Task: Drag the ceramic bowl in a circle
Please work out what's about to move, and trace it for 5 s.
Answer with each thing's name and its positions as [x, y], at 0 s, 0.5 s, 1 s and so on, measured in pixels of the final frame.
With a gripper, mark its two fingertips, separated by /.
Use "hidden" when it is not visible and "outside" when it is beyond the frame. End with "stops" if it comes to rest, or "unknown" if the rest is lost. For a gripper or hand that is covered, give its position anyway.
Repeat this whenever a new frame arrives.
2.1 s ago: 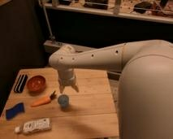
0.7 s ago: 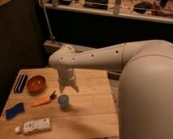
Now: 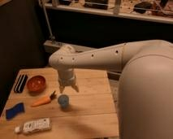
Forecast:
red-brown ceramic bowl: [36, 84] [36, 84] [36, 84] [36, 84] [36, 84] [36, 84] [36, 85] [38, 84] [45, 78] [59, 72] [68, 76]
robot's right gripper: [60, 91]/[77, 89] [60, 90]/[77, 88] [53, 81]/[69, 77] [41, 75]/[56, 71] [38, 75]/[52, 70] [38, 80]/[51, 74] [42, 82]/[47, 79] [45, 79]/[46, 78] [50, 72]/[51, 71] [67, 69]/[68, 69] [78, 74]/[79, 74]

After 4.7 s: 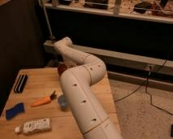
red-brown ceramic bowl: [66, 71] [69, 80] [59, 91] [46, 94] [38, 88] hidden [50, 78] hidden [69, 80] [61, 91] [49, 96]
orange toy carrot: [44, 101] [44, 101] [43, 101] [35, 101] [29, 97] stops
light blue cup: [64, 101] [64, 101] [63, 104] hidden hidden hidden hidden [61, 103] [61, 103] [59, 114] [58, 120]
robot's right gripper: [74, 71]/[75, 70] [75, 77]/[76, 76] [65, 86]/[66, 85] [51, 89]/[51, 88] [44, 82]/[45, 81] [47, 73]/[48, 72] [57, 69]/[58, 68] [73, 70]/[73, 70] [75, 77]/[75, 76] [66, 88]/[67, 87] [53, 90]/[54, 89]

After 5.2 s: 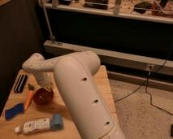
red-brown ceramic bowl: [44, 96] [34, 91] [45, 83] [55, 76] [65, 72] hidden [64, 93] [48, 97] [42, 91] [41, 83] [41, 75]
robot's right gripper: [47, 89]/[48, 88] [39, 81]/[40, 81] [44, 69]/[44, 69] [60, 66]/[60, 66] [75, 68]/[76, 67] [78, 77]/[79, 76] [69, 90]/[70, 89] [54, 92]/[54, 92] [43, 84]/[44, 83] [40, 75]/[41, 74] [49, 69]/[49, 69]

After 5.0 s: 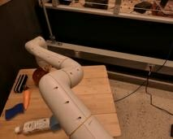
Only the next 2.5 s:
red-brown ceramic bowl: [41, 75] [59, 72] [69, 73] [69, 82] [65, 94] [61, 100]
robot's right gripper: [49, 69]/[49, 69] [65, 65]/[66, 65] [77, 69]/[77, 69] [74, 77]/[75, 77] [74, 91]/[75, 90] [57, 96]/[58, 95]

